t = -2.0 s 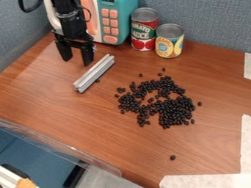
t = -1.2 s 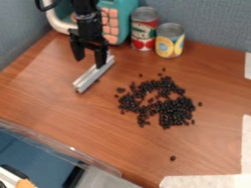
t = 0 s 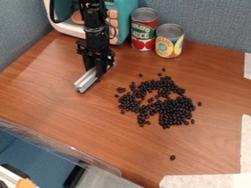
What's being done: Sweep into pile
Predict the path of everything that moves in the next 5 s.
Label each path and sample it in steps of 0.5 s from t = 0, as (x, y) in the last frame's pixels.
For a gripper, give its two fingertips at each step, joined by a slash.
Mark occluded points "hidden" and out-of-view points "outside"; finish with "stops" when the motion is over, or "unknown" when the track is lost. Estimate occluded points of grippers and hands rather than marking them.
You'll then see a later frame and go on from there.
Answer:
silver metal bar: (95, 73) (96, 68) (84, 60) (86, 66) (90, 70) (103, 71) (136, 76) (149, 81) (168, 86) (181, 89) (171, 84)
black beans: (160, 102) (160, 102) (160, 102) (160, 102) (160, 102) (160, 102) (160, 102) (162, 104) (170, 107) (175, 109) (176, 110)
black robot gripper: (90, 72)/(100, 77) (91, 66)/(101, 71) (80, 57)/(90, 61) (81, 64)/(91, 69) (85, 69)/(95, 73) (99, 70)/(109, 74) (132, 75)/(142, 79) (145, 78)/(155, 84) (164, 83)/(174, 90) (176, 87)/(186, 94) (167, 81)/(177, 88)

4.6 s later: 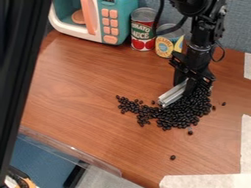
silver metal bar: (182, 90) (169, 83) (156, 76) (115, 81) (98, 89) (110, 95) (122, 97) (146, 102) (170, 106) (158, 107) (146, 107)
black beans: (176, 110) (176, 110) (176, 110) (176, 110) (176, 110) (176, 110) (179, 111) (185, 114) (191, 118) (193, 118) (195, 118)
black robot gripper: (177, 87)/(187, 95) (165, 80)/(175, 87) (153, 73)/(162, 78) (112, 79)/(122, 84) (94, 86)/(104, 91) (105, 93)/(116, 98) (118, 97)/(129, 101) (141, 102)/(153, 106) (164, 108)/(177, 111) (152, 107)/(165, 110) (140, 105)/(153, 110)

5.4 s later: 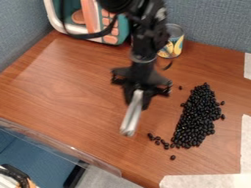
silver metal bar: (136, 108) (127, 125) (127, 136) (148, 133) (172, 129) (190, 125) (180, 123) (171, 121) (159, 98) (151, 75) (158, 69)
black beans: (196, 118) (196, 118) (196, 118) (199, 118) (204, 119) (208, 119) stops
black robot gripper: (130, 104)/(144, 109) (120, 125)/(134, 127) (120, 138)/(135, 138) (141, 136)/(156, 134) (165, 132)/(180, 128) (182, 128)/(197, 123) (173, 127)/(188, 122) (163, 125)/(178, 121) (153, 100)/(166, 100) (146, 75)/(157, 78) (153, 69)/(163, 75)

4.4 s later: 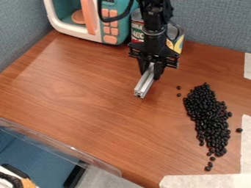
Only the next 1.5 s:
silver metal bar: (150, 76) (157, 71) (180, 74) (192, 81)
black robot gripper: (144, 76)/(156, 79) (152, 71)/(162, 75) (175, 73)/(185, 80) (188, 79)/(197, 87)

